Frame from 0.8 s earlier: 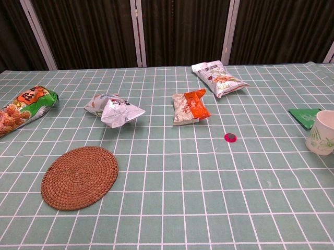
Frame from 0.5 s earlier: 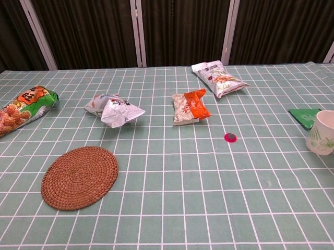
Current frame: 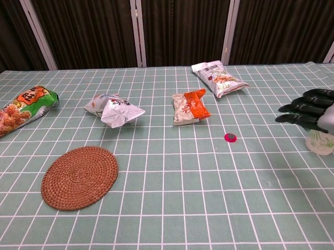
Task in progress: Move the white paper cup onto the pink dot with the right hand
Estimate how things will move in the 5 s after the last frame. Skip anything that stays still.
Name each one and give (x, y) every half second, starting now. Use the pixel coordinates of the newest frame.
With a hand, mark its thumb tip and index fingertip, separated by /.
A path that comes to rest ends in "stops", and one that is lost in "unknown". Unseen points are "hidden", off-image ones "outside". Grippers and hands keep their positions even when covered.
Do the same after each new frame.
white paper cup: (324, 133) (324, 133) (325, 132) (319, 128) (295, 123) (277, 136) (271, 141) (268, 137) stops
five-fingered robot hand: (319, 130)/(276, 120) (327, 139)/(281, 126) (333, 145)/(290, 130) (325, 141)/(294, 125) (293, 140)/(272, 119) (276, 156)/(253, 126) (285, 167)/(244, 123) (288, 162)/(231, 128) (282, 154)/(221, 136) (279, 152)/(224, 136) (272, 150)/(230, 136)

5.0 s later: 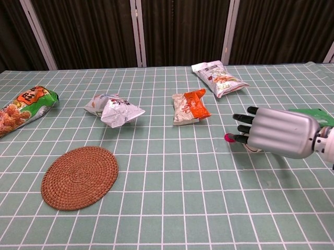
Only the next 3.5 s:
white paper cup: (266, 135) (268, 136) (259, 116) (249, 104) (229, 111) (227, 113) (240, 124) (241, 129)
five-fingered robot hand: (272, 150)/(230, 136) (271, 149)/(236, 136) (260, 131)/(234, 111) (242, 115)/(230, 90) (220, 120)/(212, 96) (217, 122)/(211, 96) (220, 130)/(212, 98) (225, 124)/(216, 78)

